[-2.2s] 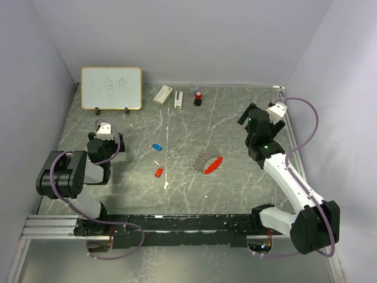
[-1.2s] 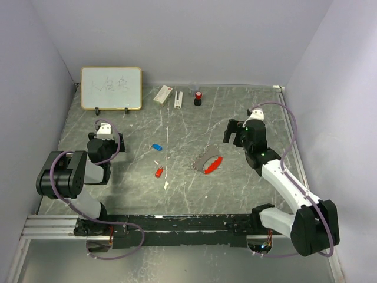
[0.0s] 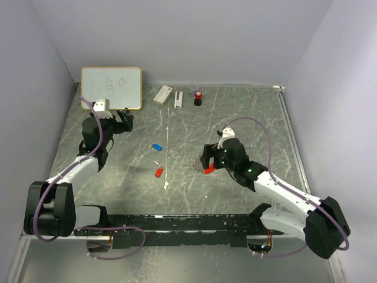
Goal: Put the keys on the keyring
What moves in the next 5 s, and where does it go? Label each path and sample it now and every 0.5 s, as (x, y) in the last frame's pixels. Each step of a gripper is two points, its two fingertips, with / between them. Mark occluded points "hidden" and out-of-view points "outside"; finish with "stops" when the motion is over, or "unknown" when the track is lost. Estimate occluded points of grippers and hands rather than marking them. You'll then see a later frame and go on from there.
robot's left gripper: (116, 116)/(132, 116) (156, 132)/(170, 138) (165, 144)/(179, 153) (162, 145)/(177, 154) (163, 147)/(176, 155) (163, 147)/(176, 155) (163, 148)/(176, 155) (175, 158)/(183, 165) (185, 164)/(190, 169) (189, 165)/(193, 169) (192, 166)/(194, 168)
robot's right gripper: (201, 158)/(218, 154) (205, 157)/(222, 156) (204, 159)/(215, 158) (196, 168)/(206, 167) (195, 170)/(202, 169) (194, 167)/(200, 166) (193, 165)/(199, 165) (198, 156)/(205, 156) (204, 154)/(212, 154) (207, 154)/(215, 154) (207, 155)/(215, 155)

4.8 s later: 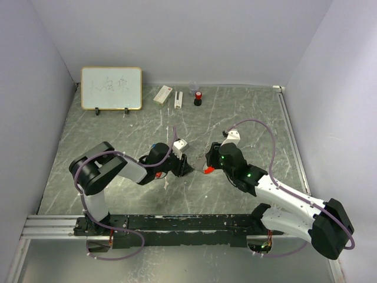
metal keyring holder with red handle: (208, 160) (208, 160) (205, 159) (195, 163) (194, 167) (193, 168) (194, 167) (197, 166) (176, 146) (158, 133) (152, 130)
robot's left gripper: (191, 166)/(193, 169) (193, 167)/(193, 167) (196, 157)/(196, 157) (195, 152)/(195, 152) (196, 154)/(196, 154) (198, 154)/(198, 154) (197, 156)/(197, 156) (197, 154)/(197, 154) (182, 137)/(182, 137) (153, 118)/(153, 118) (142, 117)/(142, 117)
robot's right gripper: (207, 154)/(215, 154) (207, 156)/(216, 156) (207, 156)/(215, 156) (208, 153)/(216, 153) (208, 153)/(215, 151) (209, 152)/(216, 150) (209, 153)/(216, 150) (204, 157)/(210, 154) (203, 157)/(209, 154) (180, 164)/(185, 160) (164, 169)/(169, 165)

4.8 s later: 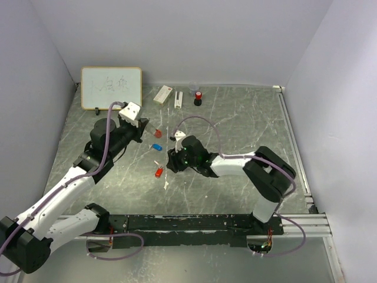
metal keyring holder with red handle: (153, 130) (150, 130) (148, 133) (153, 136) (158, 138) (167, 145) (182, 154) (182, 159) (185, 159) stops
key with red tag: (158, 170) (158, 170) (158, 170) (167, 162) (176, 154) (185, 150) (195, 149) (192, 151) stops
robot's left gripper: (146, 119)/(146, 119) (140, 116)/(140, 116) (139, 116)/(139, 116) (139, 116)/(139, 116) (146, 119)/(146, 119) (167, 133)/(167, 133) (179, 140)/(179, 140) (183, 144)/(183, 144) (186, 146)/(186, 146) (188, 148)/(188, 148) (188, 149)/(188, 149)
robot's right gripper: (166, 166)/(172, 162) (161, 168)/(165, 165) (161, 167)/(163, 166) (162, 167)/(162, 166) (172, 152)/(173, 152) (193, 143)/(193, 143) (196, 145)/(196, 144) (193, 146)/(193, 146) (191, 147)/(192, 147) stops

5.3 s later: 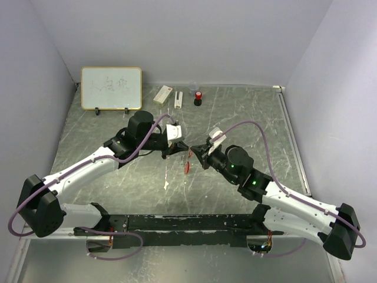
key with red tag: (190, 153) (191, 153) (192, 151) (193, 150) (192, 151) (191, 149) (190, 145) (192, 145) (194, 150) stops
robot's left gripper: (188, 149)/(188, 149) (189, 149)/(189, 149) (189, 147)/(189, 147) (189, 145)/(189, 145) (188, 144)/(188, 144) (188, 141)/(188, 141) (188, 138)/(188, 138) (190, 139)/(190, 139) (191, 146)/(191, 146) stops
robot's right gripper: (191, 147)/(191, 147) (192, 146)/(193, 145) (193, 145)/(194, 144) (195, 144)/(196, 144) (194, 144)/(195, 144) (192, 143)/(193, 142) (194, 143)/(199, 139) (200, 147)/(213, 138) (201, 154)/(212, 143) (197, 156)/(203, 148) (192, 158)/(199, 149)

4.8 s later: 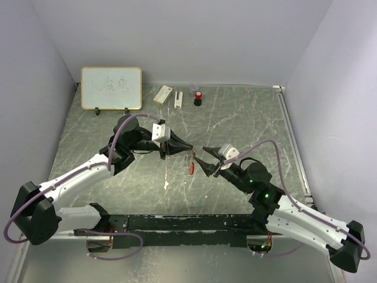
metal keyring holder with red handle: (190, 162) (189, 162) (189, 162) (194, 161) (191, 159) (189, 159) (189, 160) (189, 153) (198, 144) (195, 131) (190, 115)
key with red tag: (194, 153) (194, 152) (194, 150) (196, 148) (197, 147) (197, 146) (196, 147) (194, 142) (199, 135) (197, 121) (193, 105)
robot's left gripper: (192, 147)/(192, 147) (192, 147)/(192, 147) (192, 146)/(192, 146) (191, 145)/(191, 145) (191, 144)/(191, 144) (191, 144)/(191, 144) (191, 144)/(191, 144) (190, 136)/(190, 136) (196, 128)/(196, 128) (199, 118)/(199, 118) (190, 98)/(190, 98)
robot's right gripper: (195, 157)/(202, 148) (191, 156)/(198, 147) (191, 153)/(197, 146) (195, 148)/(196, 146) (198, 147)/(198, 146) (198, 147)/(199, 146) (194, 149)/(198, 145) (203, 149)/(214, 143) (215, 143)/(223, 143) (214, 134)/(219, 137) (221, 105)/(220, 111)

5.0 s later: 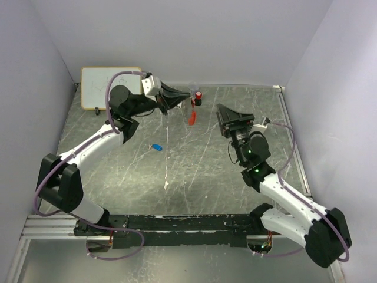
metal keyring holder with red handle: (189, 112) (187, 105) (188, 104) (186, 103) (186, 104) (188, 103) (190, 101) (191, 100) stops
key with red tag: (193, 102) (189, 94) (189, 93) (189, 93) (190, 94) (193, 94) stops
robot's left gripper: (189, 95)/(189, 95) (183, 86)/(183, 86) (185, 86)/(185, 86) (186, 85)/(186, 85) (188, 86)/(188, 86) (190, 88)/(190, 88) stops
robot's right gripper: (218, 104)/(218, 111) (207, 92)/(202, 99) (205, 90)/(198, 97) (196, 93)/(188, 100) (196, 94)/(187, 100) (199, 93)/(190, 98) (198, 93)/(190, 98) (198, 93)/(192, 97) stops

